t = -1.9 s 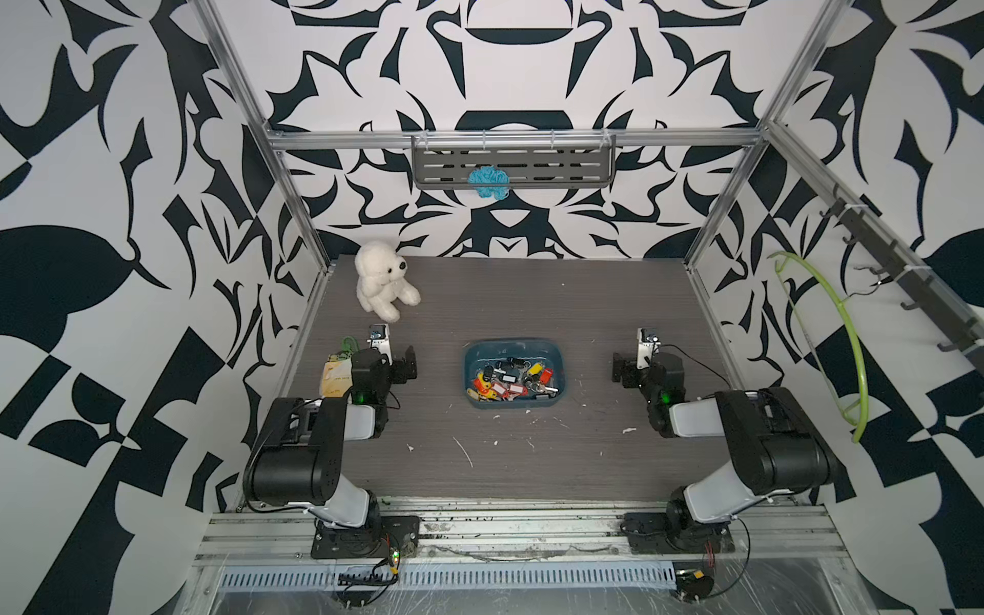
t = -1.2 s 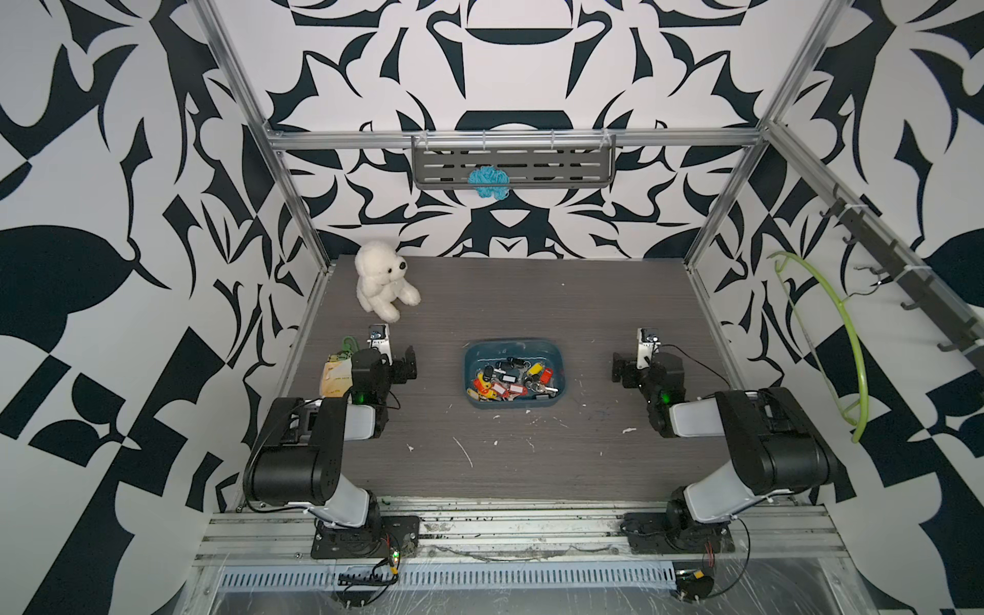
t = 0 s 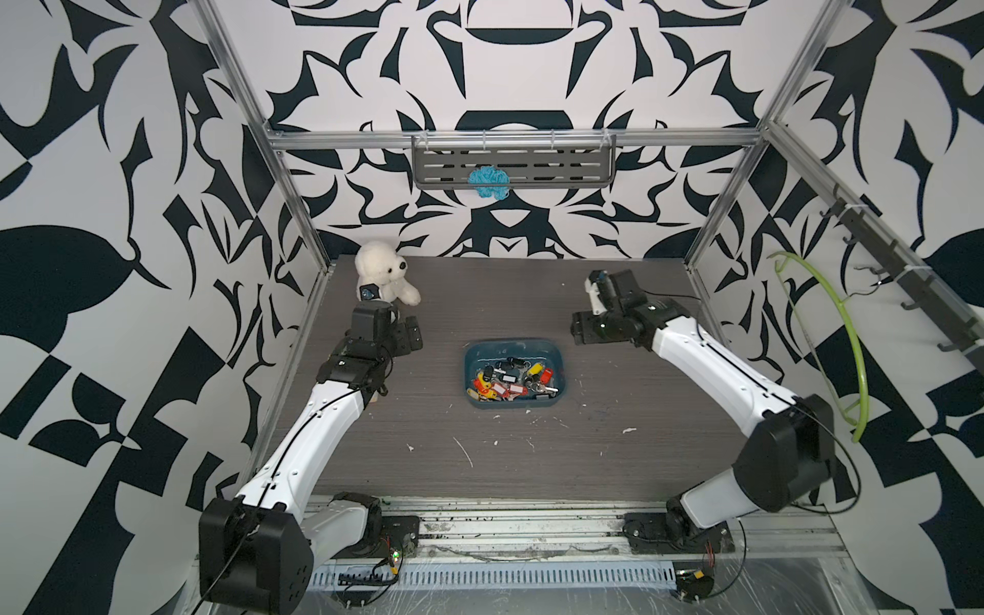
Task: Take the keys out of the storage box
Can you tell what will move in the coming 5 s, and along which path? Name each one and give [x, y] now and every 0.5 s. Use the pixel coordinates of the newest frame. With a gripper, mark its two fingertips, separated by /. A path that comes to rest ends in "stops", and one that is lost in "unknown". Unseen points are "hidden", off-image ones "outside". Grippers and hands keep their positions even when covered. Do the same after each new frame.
key with black tag: [500, 367] [500, 367] [500, 367] hidden hidden hidden hidden hidden [500, 360] [508, 361] [550, 371]
robot's left gripper: [372, 333]/[414, 324] [415, 363]/[450, 358] [461, 370]/[482, 369] [469, 372]/[480, 371] stops
robot's right gripper: [571, 330]/[599, 328] [530, 347]/[549, 346] [515, 355]/[531, 355] [493, 361]/[506, 360] [486, 370]/[498, 369] [490, 375]/[502, 373] [487, 368]/[496, 366] [490, 365]/[493, 364] [495, 358]/[495, 358] [501, 343]/[501, 343] [538, 345]/[538, 345]

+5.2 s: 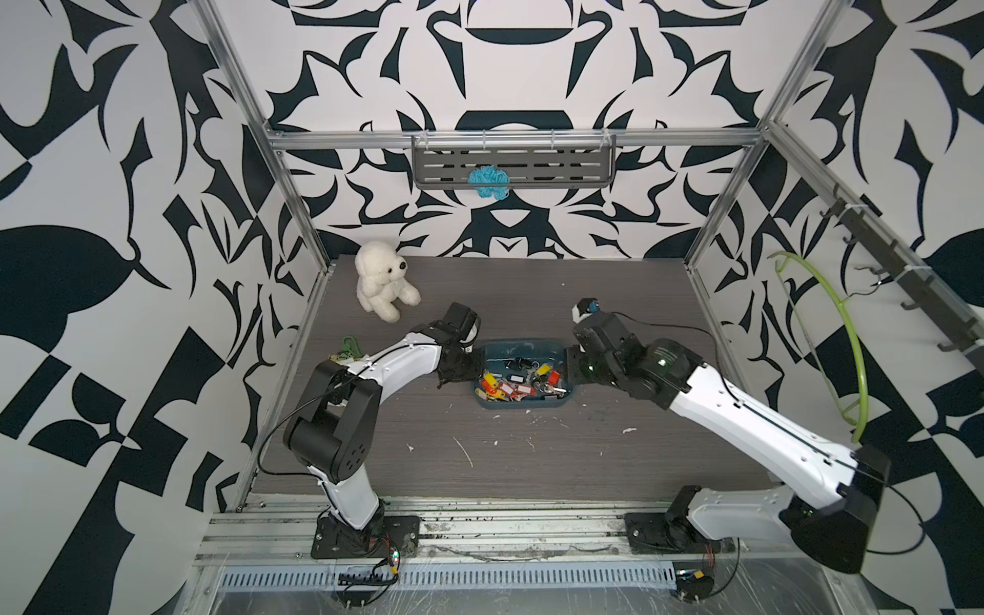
key with black tag: [573, 378] [600, 419] [611, 432] stops
robot's right gripper: [570, 359]/[570, 359] [611, 413]/[611, 413] [609, 422]/[609, 422] [593, 417]/[615, 423] [587, 371]/[605, 375] [543, 358]/[554, 359] [526, 362]/[534, 362] [529, 360]/[545, 360] [528, 364]/[543, 364] [524, 366]/[533, 366] [530, 368]/[530, 368]

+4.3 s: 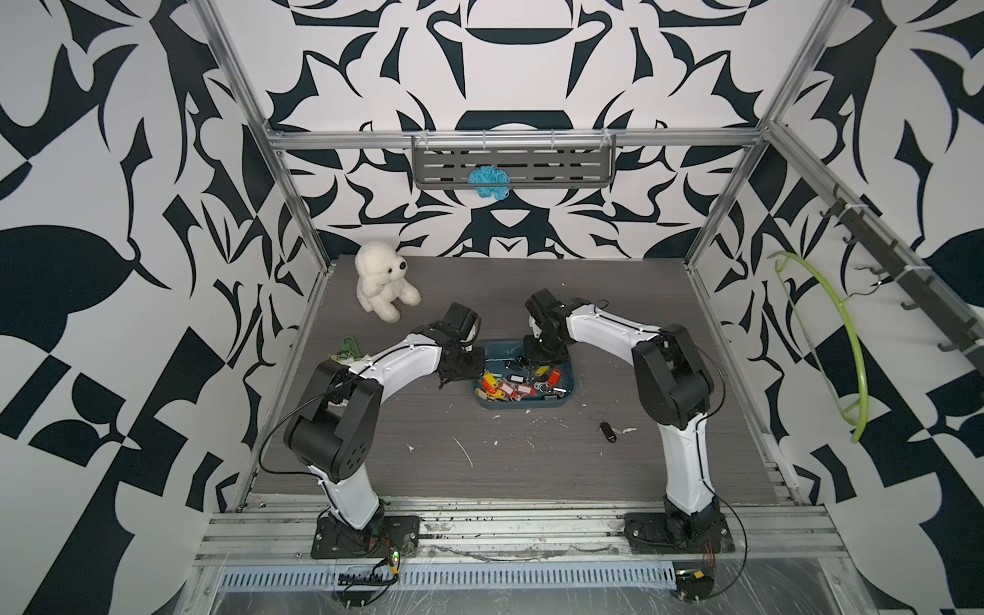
key with black tag: [523, 364] [527, 364] [530, 363] [541, 358] [591, 364] [608, 396] [599, 423] [582, 437] [572, 446] stops
robot's right gripper: [528, 364]/[539, 364] [528, 366]/[528, 366] [534, 370]/[534, 370] [540, 355]/[541, 355] [590, 353]/[590, 353] [612, 395]/[613, 395] [592, 418]/[592, 418] [573, 427]/[576, 427] [573, 424]/[588, 426] [538, 364]/[553, 366] [516, 363]/[529, 364]

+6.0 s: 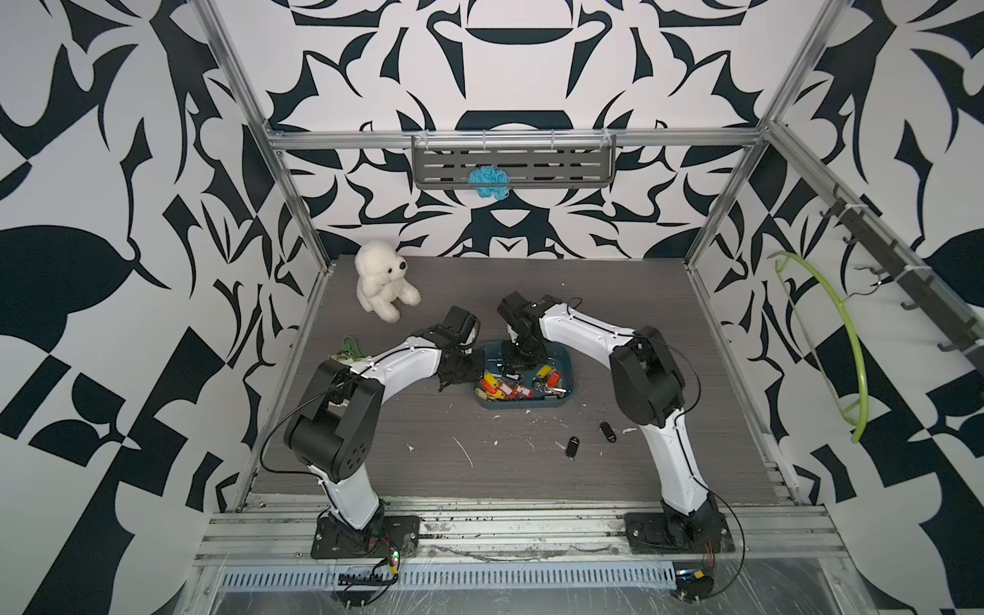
key with black tag: [512, 369] [509, 357] [516, 368] [525, 416] [520, 441] stops
robot's right gripper: [515, 370]/[517, 370] [517, 364]/[517, 364] [518, 353]/[518, 353] [537, 416]/[537, 416] [528, 444]/[528, 444] [534, 437]/[534, 437] [532, 421]/[551, 417] [528, 336]/[542, 336] [516, 357]/[529, 358] [517, 370]/[532, 372] [517, 378]/[530, 379]

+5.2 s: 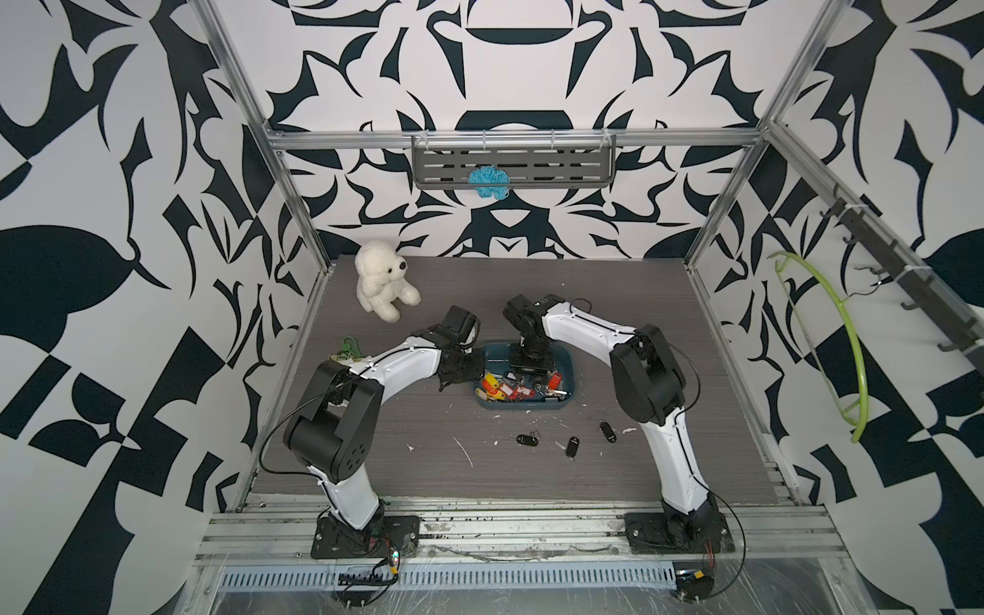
key with white-labelled black tag: [514, 377] [515, 375] [547, 370] [587, 362] [612, 376] [606, 400] stops
robot's right gripper: [517, 380]/[529, 381] [522, 378]/[522, 378] [527, 369]/[527, 369] [561, 342]/[561, 342] [617, 385]/[617, 385] [613, 405]/[613, 405] [604, 392]/[624, 399] [558, 347]/[575, 351] [531, 353]/[545, 356] [531, 361]/[544, 363] [534, 370]/[555, 373]

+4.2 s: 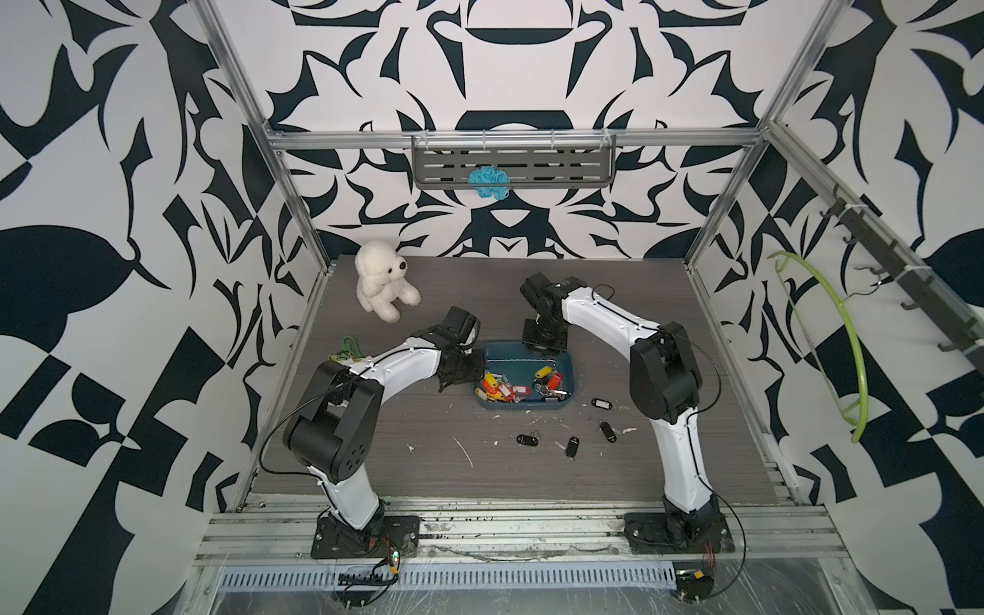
robot's right gripper: [529, 353]/[542, 356] [532, 367]/[550, 369] [535, 369]/[555, 372] [539, 369]/[552, 371] [545, 369]/[546, 369] [550, 366]/[551, 366] [538, 369]/[555, 372] [535, 363]/[550, 364] [537, 366]/[549, 365] [546, 363]/[547, 363] [551, 356]/[551, 355]

